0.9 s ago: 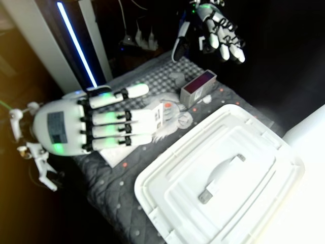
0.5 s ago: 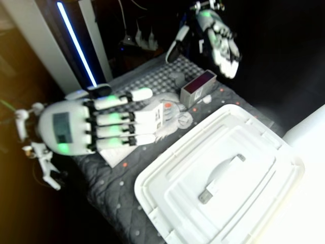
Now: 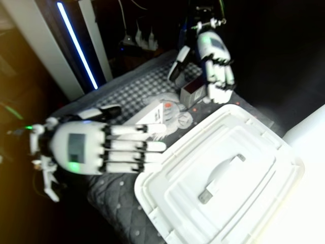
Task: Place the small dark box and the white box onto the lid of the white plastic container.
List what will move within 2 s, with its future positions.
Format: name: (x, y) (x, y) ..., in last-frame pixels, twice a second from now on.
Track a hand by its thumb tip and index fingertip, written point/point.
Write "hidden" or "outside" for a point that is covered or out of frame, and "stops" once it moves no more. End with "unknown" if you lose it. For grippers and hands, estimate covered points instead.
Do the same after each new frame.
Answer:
small dark box: (198, 89) (198, 89) (198, 88) (204, 95) (234, 131)
white box: (132, 134) (133, 133) (133, 128) (141, 131) (176, 164)
left robot hand: (120, 110)/(166, 128) (126, 111)/(169, 131) (125, 115)/(158, 127) (132, 120)/(162, 126) (170, 125)/(227, 134)
right robot hand: (171, 80)/(212, 99) (172, 84)/(210, 106) (180, 80)/(201, 101) (190, 82)/(206, 103) (210, 107)/(270, 129)

